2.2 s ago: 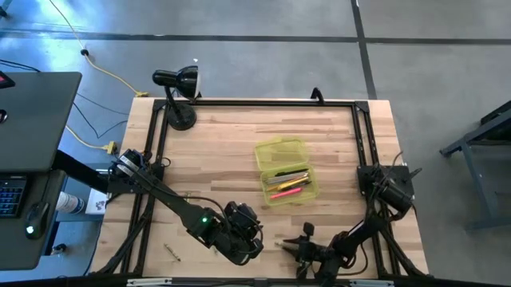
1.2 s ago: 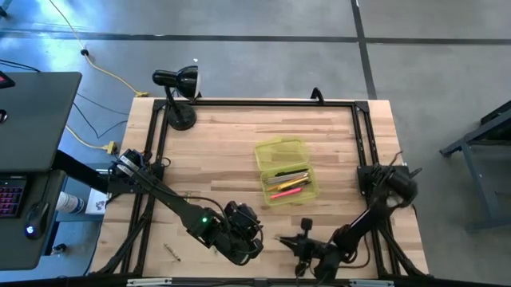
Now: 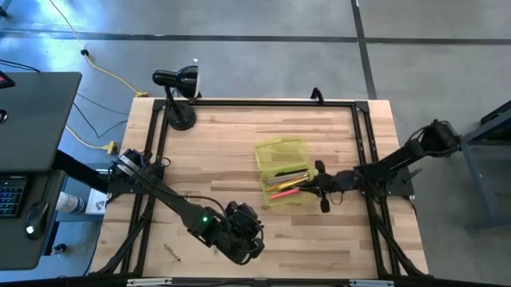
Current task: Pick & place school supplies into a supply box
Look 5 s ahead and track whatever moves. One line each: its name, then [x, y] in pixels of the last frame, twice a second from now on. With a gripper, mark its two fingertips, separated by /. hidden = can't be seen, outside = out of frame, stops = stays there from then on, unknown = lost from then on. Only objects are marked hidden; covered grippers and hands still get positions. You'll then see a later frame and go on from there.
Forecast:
robot's left gripper: [261, 222]/[264, 227] [265, 215]/[268, 219] [265, 215]/[268, 219] [264, 221]/[267, 225] [248, 224]/[252, 228] [231, 225]/[234, 229] [238, 235]/[242, 239] [219, 232]/[223, 235] [194, 266]/[199, 269] [205, 265]/[210, 268] [190, 264]/[196, 265]
robot's right gripper: [299, 190]/[299, 190] [293, 191]/[293, 190] [293, 190]/[293, 189] [292, 192]/[292, 187] [282, 198]/[282, 193] [281, 210]/[279, 204] [281, 213]/[280, 207] [284, 219]/[282, 213] stops

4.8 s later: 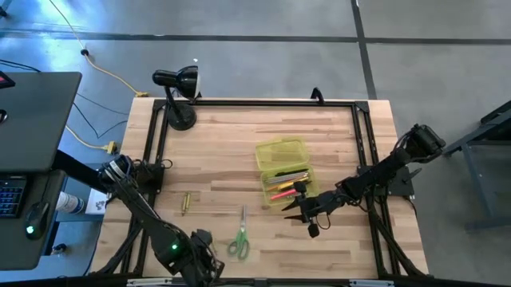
robot's left gripper: [201, 264]/[206, 266] [175, 269]/[181, 269] [172, 264]/[178, 264] [172, 254]/[178, 254] [174, 244]/[178, 247] [174, 248]/[175, 253] [176, 233]/[177, 239] [179, 233]/[180, 238] [180, 235]/[181, 238] [220, 230]/[220, 230] [246, 199]/[247, 200]

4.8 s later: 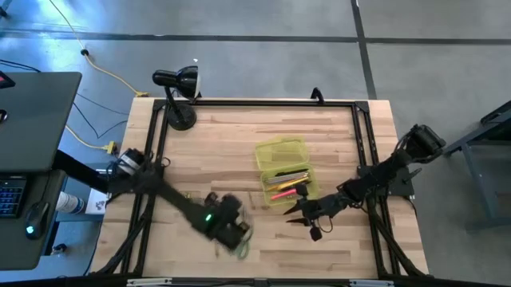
green-handled scissors: [240, 237] [240, 237] [240, 237] [240, 237] [240, 237] [240, 237] [245, 236] [252, 238] [256, 234] [271, 198] [282, 183]
brown crayon: hidden hidden hidden hidden [247, 198] [247, 198] [251, 197] [258, 193] stops
robot's left gripper: [238, 207]/[238, 208] [244, 195]/[245, 196] [240, 199]/[244, 202] [222, 212]/[226, 215] [202, 213]/[206, 216] [203, 198]/[208, 200] [203, 199]/[207, 201] [210, 195]/[215, 198] [213, 198]/[218, 201] stops
robot's right gripper: [286, 222]/[284, 217] [291, 218]/[290, 212] [289, 221]/[289, 215] [278, 236]/[277, 231] [258, 259]/[254, 254] [247, 255]/[243, 251] [251, 252]/[248, 249] [250, 256]/[250, 255] [246, 252]/[246, 252] [256, 215]/[256, 215] [269, 192]/[269, 191]

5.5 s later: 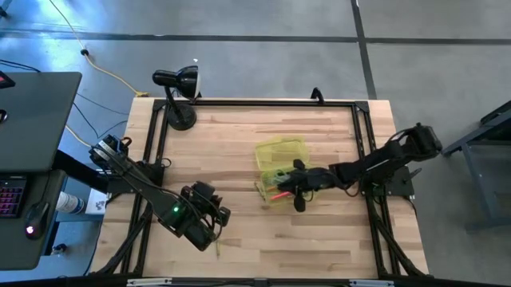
robot's left gripper: [218, 196]/[222, 199] [218, 197]/[223, 199] [219, 197]/[223, 199] [219, 196]/[223, 199] [219, 196]/[223, 199] [218, 204]/[222, 207] [218, 210]/[222, 213] [226, 247]/[230, 250] [227, 247]/[231, 249] [222, 243]/[225, 248] [218, 255]/[221, 259]

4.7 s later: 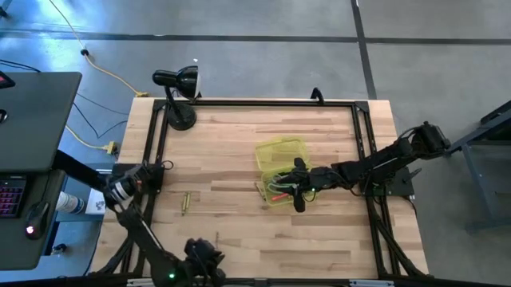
green crayon: [217, 244] [217, 244] hidden [218, 241] [216, 237] [212, 229] [210, 221] [209, 215] [209, 212] stops
robot's left gripper: [222, 253]/[225, 256] [216, 249]/[220, 252] [215, 237]/[219, 239] [219, 224]/[223, 227] [218, 238]/[222, 240] [220, 233]/[224, 236] [204, 217]/[208, 220] [197, 196]/[200, 199] [203, 202]/[205, 206] [212, 199]/[214, 203] [211, 207]/[212, 211]

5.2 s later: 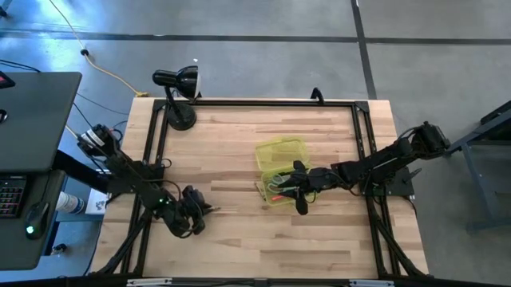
green crayon: [209, 210] [209, 210] [209, 211] [209, 212] [209, 212] [209, 212] [215, 201] hidden hidden hidden hidden
robot's left gripper: [211, 208]/[212, 212] [212, 207]/[213, 211] [215, 210]/[217, 214] [212, 211]/[214, 214] [213, 207]/[215, 210] [214, 208]/[215, 209] [223, 197]/[224, 198] [279, 184]/[279, 185] [291, 183]/[292, 187] [289, 181]/[292, 191] [270, 163]/[275, 173]
robot's right gripper: [278, 194]/[278, 188] [278, 194]/[278, 188] [278, 195]/[278, 190] [278, 195]/[278, 190] [278, 195]/[278, 190] [278, 195]/[278, 190] [278, 195]/[278, 189] [280, 196]/[280, 191] [295, 188]/[296, 182] [297, 190]/[298, 185] [295, 204]/[295, 198]

